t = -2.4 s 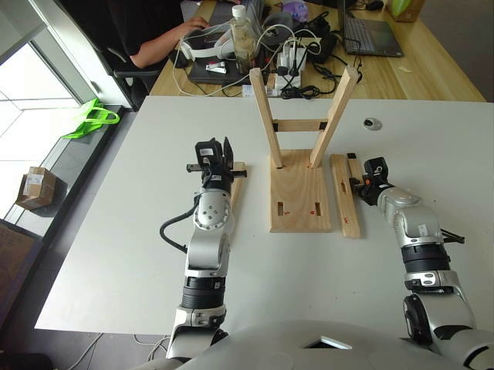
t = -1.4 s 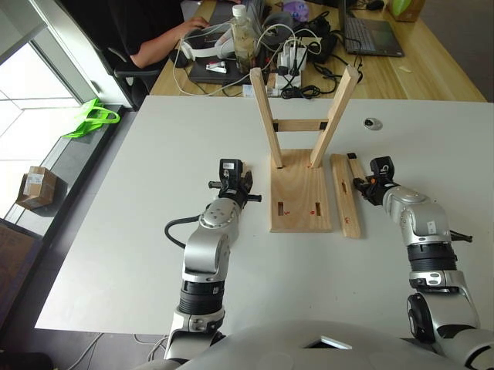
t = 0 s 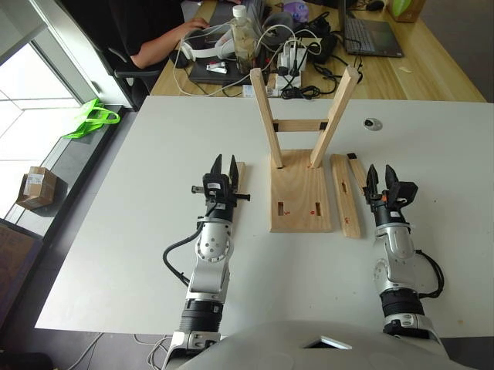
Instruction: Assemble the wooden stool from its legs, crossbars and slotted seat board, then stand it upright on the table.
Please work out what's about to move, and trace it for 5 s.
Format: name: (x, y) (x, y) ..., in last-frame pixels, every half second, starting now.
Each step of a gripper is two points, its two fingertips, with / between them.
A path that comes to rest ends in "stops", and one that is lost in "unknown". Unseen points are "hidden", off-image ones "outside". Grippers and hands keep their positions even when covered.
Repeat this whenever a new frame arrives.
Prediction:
short wooden crossbar with black ends: (360, 174) (360, 174) (360, 174) (360, 174) (360, 174) (360, 174) (360, 174) (365, 169) (390, 144) (362, 133) (321, 126)
left gripper: (221, 153)/(233, 154) (215, 151)/(228, 152) (210, 150)/(223, 149) (212, 142)/(223, 142) (214, 137)/(223, 137) (211, 141)/(222, 141) (206, 146)/(224, 146) (205, 141)/(223, 140) (205, 113)/(219, 107) (247, 112)/(255, 111) (301, 118)/(300, 123)
right gripper: (372, 163)/(387, 164) (379, 155)/(395, 156) (387, 147)/(403, 149) (386, 147)/(399, 148) (375, 152)/(389, 152) (365, 160)/(381, 159) (357, 172)/(373, 168) (360, 175)/(375, 171) (385, 151)/(400, 149) (360, 146)/(376, 139) (322, 146)/(339, 131)

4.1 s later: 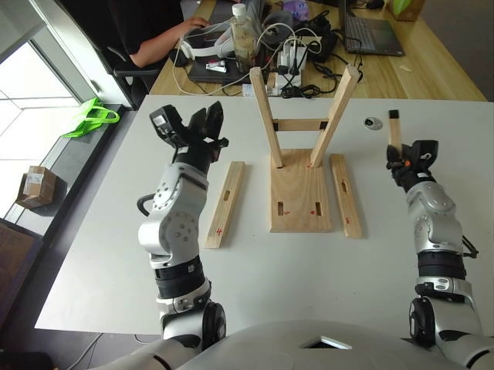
short wooden crossbar with black ends: (395, 139) (354, 132) (312, 125) (303, 143) (283, 152) (189, 143) (213, 179) (213, 178) (225, 175) (222, 174) (218, 175)
left gripper: (205, 107)/(218, 101) (258, 113)/(264, 113) (312, 119)/(309, 125) (317, 124)/(313, 131) (288, 134)/(288, 141) (176, 124)/(192, 130) (205, 166)/(215, 169) (207, 166)/(218, 169) (220, 163)/(231, 166) (215, 161)/(225, 164) (211, 162)/(221, 165)
right gripper: (390, 146)/(404, 145) (352, 146)/(368, 137) (315, 146)/(332, 129) (306, 162)/(320, 143) (315, 166)/(330, 146) (348, 142)/(368, 137) (354, 149)/(373, 147) stops

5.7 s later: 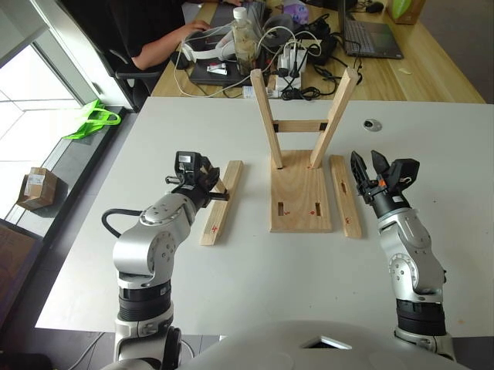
short wooden crossbar with black ends: (214, 177) (217, 176) (217, 176) (218, 175) (218, 174) (200, 178) (186, 184) (179, 184) (149, 140) (138, 63) (215, 31)
wooden leg marked 4: (222, 202) (223, 200) (223, 200) (224, 199) (225, 198) (219, 195) (210, 194) (205, 192) (184, 155) (185, 92) (257, 71)
left gripper: (208, 164)/(218, 168) (199, 141)/(212, 144) (163, 70)/(183, 72) (201, 140)/(214, 142) (154, 86)/(169, 87) (171, 145)/(182, 145) (196, 186)/(211, 188) (195, 197)/(210, 200) (169, 170)/(183, 175) (159, 114)/(170, 126) (211, 87)/(222, 113)
right gripper: (353, 150)/(372, 150) (353, 149)/(372, 148) (354, 146)/(373, 144) (351, 144)/(370, 143) (351, 144)/(370, 143) (351, 144)/(370, 143) (352, 145)/(370, 144) (352, 145)/(371, 144) (355, 138)/(373, 138) (356, 111)/(368, 117) (354, 69)/(351, 86)

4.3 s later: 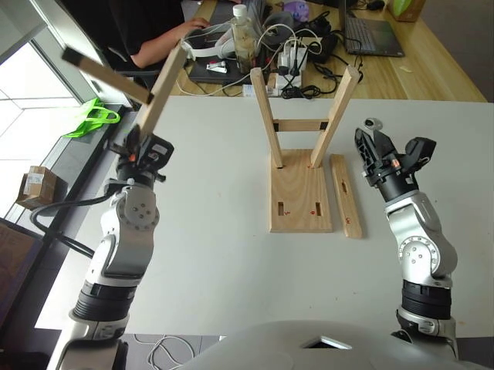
short wooden crossbar with black ends: (107, 76) (184, 44) (261, 12) (275, 26) (283, 35) (339, 29) (358, 91) (363, 170) (350, 173) (350, 170) (364, 164)
wooden leg marked 4: (157, 100) (228, 79) (299, 59) (299, 72) (298, 80) (342, 70) (369, 120) (388, 184) (379, 183) (377, 180) (387, 179)
left gripper: (137, 124)/(150, 131) (190, 98)/(201, 118) (243, 72)/(253, 105) (251, 83)/(257, 114) (255, 89)/(259, 119) (238, 96)/(249, 113) (196, 124)/(213, 130) (148, 157)/(171, 153) (152, 160)/(174, 154) (149, 160)/(170, 155) (148, 160)/(169, 155)
right gripper: (357, 128)/(375, 129) (355, 86)/(358, 99) (353, 44)/(340, 68) (343, 47)/(338, 79) (336, 49)/(334, 86) (379, 45)/(374, 79) (396, 99)/(393, 122) (402, 167)/(404, 179) (390, 166)/(391, 178) (389, 164)/(391, 176) (402, 163)/(403, 175)

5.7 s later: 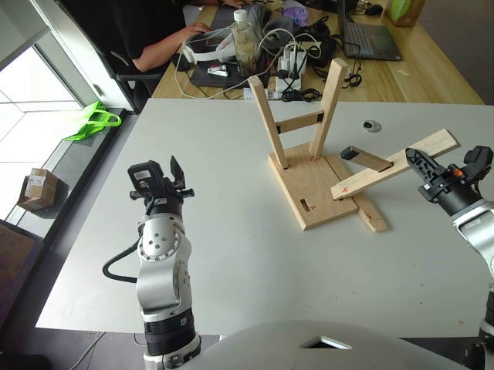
short wooden crossbar with black ends: (367, 159) (351, 169) (360, 166) (349, 164) (339, 168) (335, 175) stops
wooden leg marked 4: (396, 165) (384, 160) (395, 156) (386, 153) (377, 153) (372, 156) stops
wooden leg marked 3: (356, 193) (356, 193) (359, 190) (360, 189) (361, 189) (361, 189) (361, 189) (362, 189) (363, 188) (372, 191) (379, 195)
left gripper: (151, 160)/(173, 155) (153, 158)/(174, 153) (153, 158)/(174, 153) (156, 156)/(177, 151) (158, 154)/(179, 149) (159, 154)/(181, 149) (162, 154)/(183, 150) (169, 157)/(190, 154) (197, 171)/(216, 169) (200, 145)/(219, 143) (200, 119)/(220, 115)
right gripper: (406, 148)/(408, 160) (388, 143)/(395, 153) (398, 140)/(404, 149) (386, 138)/(394, 144) (376, 133)/(389, 135) (373, 144)/(391, 139) (376, 181)/(394, 173) (378, 210)/(394, 200) (373, 210)/(390, 202) (381, 215)/(399, 207) (386, 219)/(404, 210)

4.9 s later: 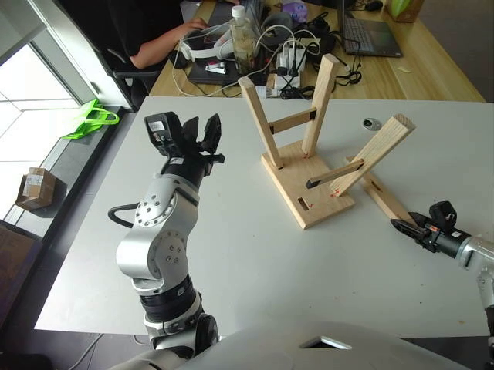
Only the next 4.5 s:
short wooden crossbar with black ends: (336, 174) (336, 174) (336, 174) (336, 174) (336, 174) (336, 174) (336, 174) (336, 174) (325, 176) (311, 178)
wooden leg marked 4: (374, 156) (374, 156) (374, 156) (374, 156) (374, 156) (374, 156) (374, 156) (374, 156) (367, 161) (356, 167)
wooden leg marked 3: (381, 194) (377, 197) (414, 140) (398, 65) (341, 23) (318, 46) (284, 39) (198, 81) (224, 157) (220, 156)
left gripper: (197, 116)/(217, 113) (205, 123)/(224, 119) (210, 107)/(228, 99) (260, 54)/(275, 48) (322, 0)/(333, 1) (306, 0)/(317, 3) (251, 0)/(267, 0) (171, 52)/(191, 52) (208, 136)/(222, 133) (201, 136)/(212, 131)
right gripper: (391, 220)/(408, 212) (377, 210)/(393, 199) (404, 152)/(427, 147) (385, 90)/(421, 72) (329, 62)/(374, 21) (325, 95)/(359, 51) (348, 104)/(383, 57) (415, 137)/(444, 128) (354, 205)/(370, 193) (337, 213)/(350, 201)

